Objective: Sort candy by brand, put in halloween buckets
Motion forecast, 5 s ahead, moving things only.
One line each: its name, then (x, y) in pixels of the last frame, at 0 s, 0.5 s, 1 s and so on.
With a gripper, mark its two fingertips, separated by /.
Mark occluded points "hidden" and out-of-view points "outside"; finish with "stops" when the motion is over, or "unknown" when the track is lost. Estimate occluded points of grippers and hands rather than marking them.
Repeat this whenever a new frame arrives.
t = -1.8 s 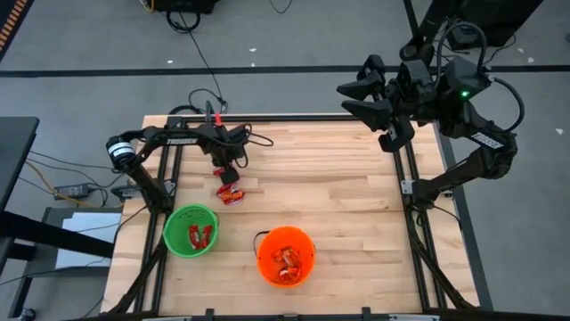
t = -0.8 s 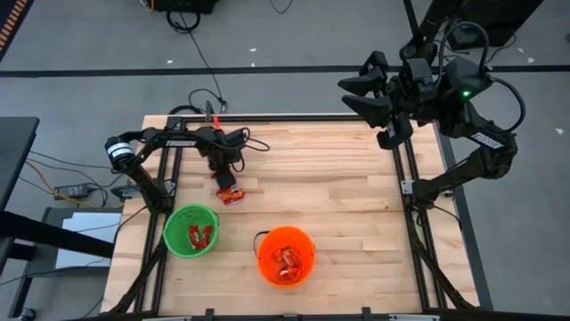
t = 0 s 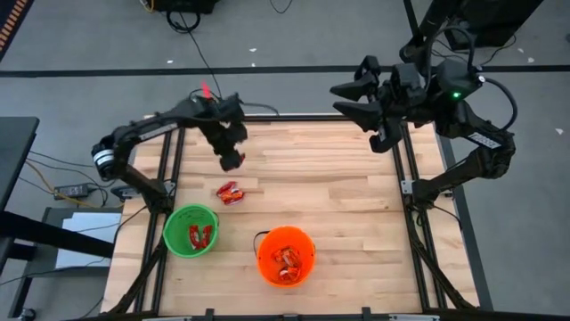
red candy bar: (235, 162) (218, 169) (191, 197) (179, 216) (190, 237) (196, 244) stops
robot's left gripper: (237, 164)/(238, 167) (223, 171)/(223, 173) (197, 199)/(196, 202) (182, 216)/(183, 220) (179, 222)/(180, 229) (198, 202)/(199, 214) (205, 134)/(206, 147) (191, 118)/(192, 133) (201, 125)/(208, 138) (225, 152)/(232, 163) (222, 173)/(228, 180)
robot's right gripper: (336, 104)/(332, 90) (334, 107)/(331, 92) (334, 105)/(331, 91) (334, 105)/(331, 90) (336, 103)/(333, 89) (324, 107)/(323, 94) (274, 133)/(273, 124) (240, 162)/(238, 158) (266, 113)/(265, 103) (365, 89)/(363, 77) (365, 98)/(364, 87)

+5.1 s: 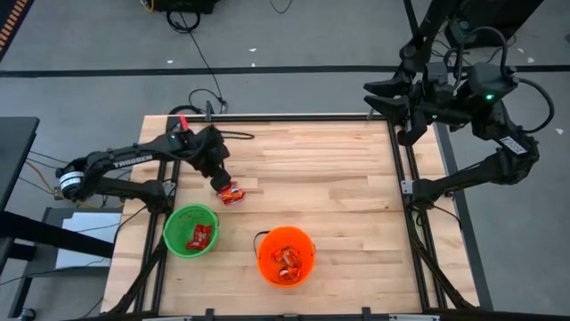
orange candy packet: (232, 195) (232, 195) (232, 195) (232, 196) (235, 195) (252, 190) (268, 209) (284, 233) (283, 252) (279, 267) (278, 268)
robot's left gripper: (226, 177)/(231, 184) (230, 186)/(234, 194) (232, 188)/(235, 197) (234, 193)/(236, 198) (238, 198)/(239, 199) (256, 190)/(256, 190) (272, 215)/(272, 215) (293, 235)/(292, 235) (289, 253)/(284, 255) (283, 253)/(275, 256) (264, 181)/(254, 187)
robot's right gripper: (365, 98)/(364, 87) (366, 97)/(365, 85) (370, 93)/(368, 81) (371, 92)/(369, 80) (371, 95)/(369, 82) (371, 100)/(368, 88) (357, 108)/(354, 95) (364, 110)/(360, 97) (364, 111)/(360, 98) (364, 125)/(359, 112) (338, 147)/(334, 134)

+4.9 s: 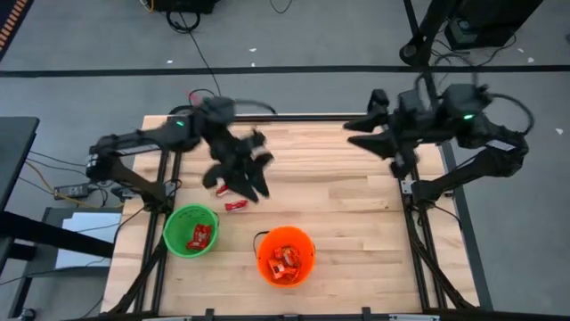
robot's left gripper: (268, 197)/(258, 202) (241, 134)/(242, 144) (222, 132)/(227, 141) (205, 139)/(210, 149) (189, 133)/(194, 143) (188, 134)/(193, 143) (188, 134)/(194, 144) (191, 135)/(197, 144) (195, 138)/(200, 146) (192, 158)/(196, 168) (219, 175)/(224, 182)
robot's right gripper: (350, 139)/(345, 127) (297, 151)/(296, 140) (257, 160)/(255, 152) (240, 163)/(239, 158) (235, 168)/(235, 165) (229, 182)/(228, 180) (230, 189)/(231, 181) (233, 189)/(233, 181) (237, 185)/(238, 178) (236, 153)/(235, 142) (296, 118)/(297, 106)

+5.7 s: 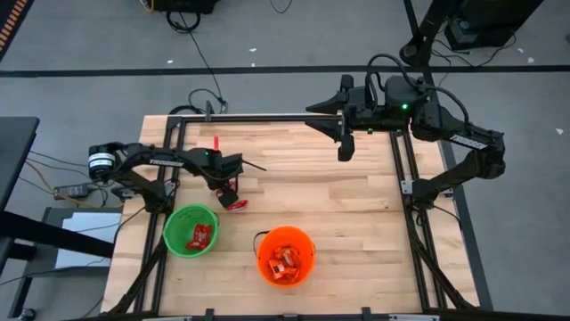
red and white candy bar: (225, 188) (225, 188) (227, 188) (229, 189) (227, 190) (204, 198) (195, 218) (201, 231) stops
robot's left gripper: (219, 183)/(229, 197) (220, 184)/(227, 196) (222, 188)/(225, 193) (224, 188)/(225, 190) (223, 190)/(223, 192) (194, 198)/(195, 199) (173, 221)/(174, 223) (179, 217)/(182, 227) (232, 181)/(232, 191) (220, 148)/(216, 160) (217, 160)/(219, 172)
robot's right gripper: (306, 123)/(307, 109) (306, 121)/(307, 108) (306, 118)/(307, 104) (306, 118)/(307, 105) (306, 122)/(307, 108) (306, 119)/(307, 106) (306, 117)/(307, 103) (307, 114)/(308, 100) (274, 138)/(273, 128) (242, 178)/(240, 172) (256, 141)/(253, 132)

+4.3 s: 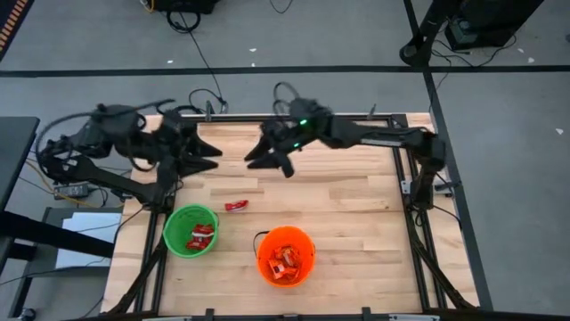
red candy bar: (236, 205) (236, 205) (236, 205) (236, 205) (236, 205) (236, 205) (233, 205) (228, 204) (223, 197) (217, 191) (208, 194)
robot's left gripper: (224, 154)/(220, 165) (222, 161)/(222, 173) (221, 165)/(225, 177) (232, 184)/(236, 194) (232, 194)/(236, 211) (234, 197)/(237, 210) (230, 210)/(230, 212) (238, 201)/(239, 203) (244, 183)/(245, 186) (226, 194)/(223, 195) (205, 208)/(199, 209)
robot's right gripper: (249, 166)/(246, 159) (240, 172)/(236, 165) (306, 106)/(304, 93) (340, 100)/(340, 88) (339, 99)/(339, 86) (339, 99)/(339, 87) (340, 97)/(340, 85) (339, 101)/(339, 89) (337, 105)/(337, 93) (336, 103)/(337, 90) (331, 99)/(331, 87)

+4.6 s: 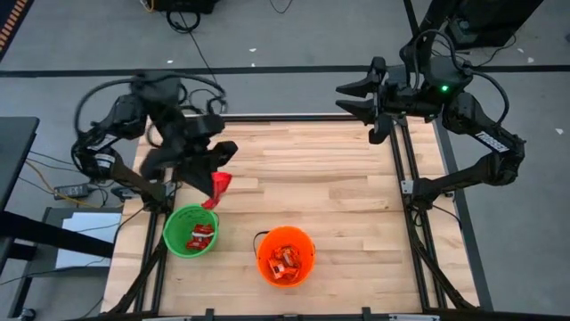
red candy bar: (216, 190) (206, 196) (196, 201) (185, 207) (193, 222) (193, 232) (193, 239) stops
robot's left gripper: (221, 194)/(216, 196) (196, 212)/(190, 214) (187, 211)/(185, 214) (186, 206)/(186, 209) (196, 225)/(196, 227) (188, 231)/(188, 234) (191, 228)/(191, 236) (180, 188)/(175, 197) (164, 150)/(163, 157) (175, 150)/(176, 158) (192, 160)/(195, 168)
robot's right gripper: (337, 102)/(337, 89) (327, 99)/(328, 87) (312, 98)/(313, 86) (311, 97)/(312, 86) (311, 97)/(312, 86) (311, 95)/(313, 85) (312, 93)/(314, 82) (346, 93)/(347, 84) (412, 104)/(411, 95) (465, 132)/(461, 121) (434, 146)/(434, 138)

